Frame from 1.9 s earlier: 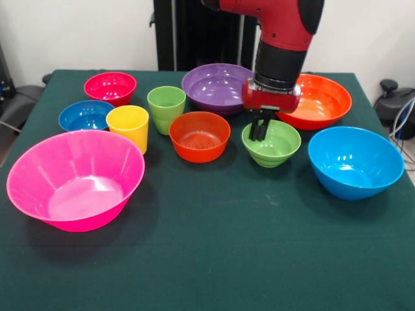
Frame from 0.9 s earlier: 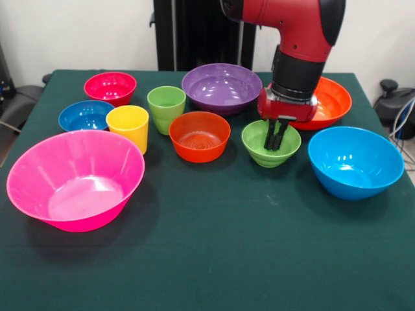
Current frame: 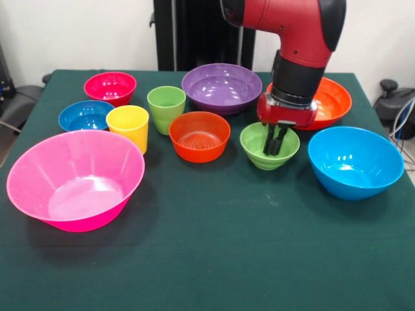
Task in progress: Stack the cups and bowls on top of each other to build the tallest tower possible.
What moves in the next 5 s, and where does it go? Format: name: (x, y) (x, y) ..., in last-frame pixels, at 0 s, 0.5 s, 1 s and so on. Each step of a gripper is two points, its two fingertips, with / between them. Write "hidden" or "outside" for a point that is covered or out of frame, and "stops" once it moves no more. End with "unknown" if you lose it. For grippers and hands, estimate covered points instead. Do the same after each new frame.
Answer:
small green bowl: (270, 146) (264, 152) (249, 160) (237, 168) (236, 172) (238, 174) (244, 175) (255, 179) (263, 181) (265, 181) (260, 184)
gripper: (274, 158)/(274, 158) (269, 165)/(269, 165) (254, 173)/(254, 173) (243, 181)/(243, 181) (244, 187)/(244, 187) (249, 193)/(249, 193) (257, 198)/(257, 198) (269, 200)/(269, 200) (277, 201)/(277, 201) (277, 201)/(277, 201) (264, 207)/(264, 207)

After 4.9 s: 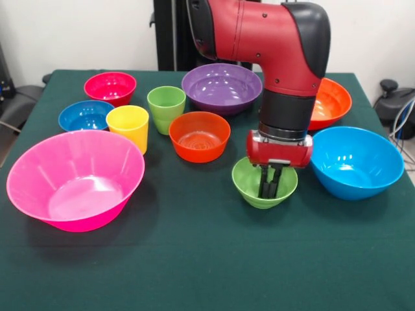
small green bowl: (265, 181) (241, 193) (229, 198) (239, 200) (248, 199) stops
gripper: (270, 205)/(270, 205) (241, 215)/(241, 215) (218, 219)/(218, 219) (234, 221)/(234, 221) (251, 218)/(251, 218) (268, 203)/(268, 203) (270, 183)/(270, 183) (269, 160)/(269, 160) (267, 136)/(267, 136) (255, 120)/(255, 120) (226, 113)/(226, 113)

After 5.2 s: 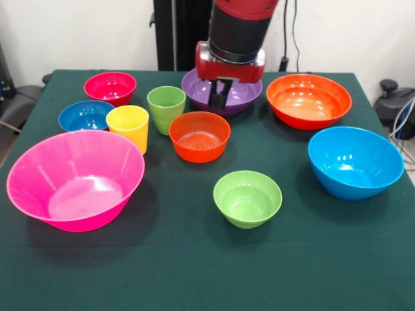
small orange bowl: (200, 137) (200, 137) (200, 137) (200, 137) (200, 137) (200, 137) (200, 136) (199, 133) (194, 130) (192, 126) (190, 121)
green cup: (167, 110) (167, 110) (167, 110) (167, 110) (167, 110) (167, 110) (167, 110) (164, 107) (161, 104) stops
gripper: (218, 113)/(218, 113) (203, 115)/(203, 115) (213, 124)/(213, 124) (232, 129)/(210, 126) (232, 131)/(210, 127) (232, 137)/(212, 133) (233, 142)/(214, 138) (227, 142)/(220, 141) (219, 142)/(219, 142) (218, 141)/(218, 141) (219, 138)/(219, 138)

